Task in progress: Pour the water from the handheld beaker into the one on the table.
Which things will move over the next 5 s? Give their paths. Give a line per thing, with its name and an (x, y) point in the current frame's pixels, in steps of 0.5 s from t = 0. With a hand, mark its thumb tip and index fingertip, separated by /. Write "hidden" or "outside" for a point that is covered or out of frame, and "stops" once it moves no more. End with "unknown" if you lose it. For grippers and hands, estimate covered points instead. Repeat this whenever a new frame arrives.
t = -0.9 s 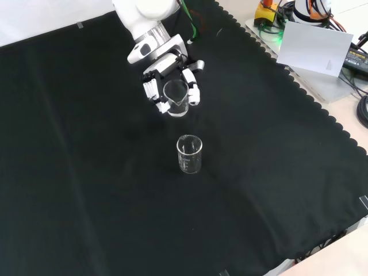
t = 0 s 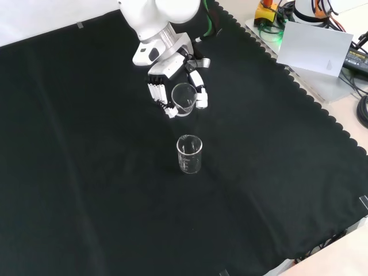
clear glass beaker: (183, 99) (183, 103) (183, 108) (185, 112) (188, 115) (189, 116) (189, 116) (189, 117) stops
white five-fingered robot hand: (201, 106)/(174, 115) (200, 112)/(172, 120) (199, 117)/(171, 125) (201, 119)/(173, 127) (203, 122)/(175, 129) (204, 124)/(175, 130) (203, 125)/(175, 131) (203, 126)/(176, 131) stops

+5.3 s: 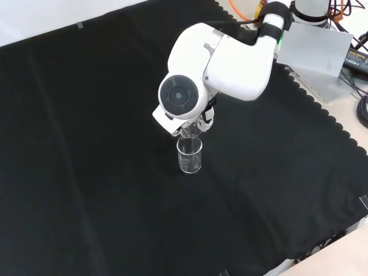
clear glass beaker: (191, 120) (191, 120) (192, 120) (193, 119) (193, 118) (194, 118) (196, 115) (198, 113) (198, 110) (192, 104) (186, 99)
white five-fingered robot hand: (204, 128)/(177, 133) (204, 128)/(177, 133) (205, 128)/(178, 133) (205, 128)/(179, 133) (206, 127)/(180, 132) (207, 126)/(181, 131) (209, 124)/(182, 128) (211, 121)/(184, 126) (211, 118)/(183, 123) (207, 113)/(177, 118) (202, 108)/(171, 113)

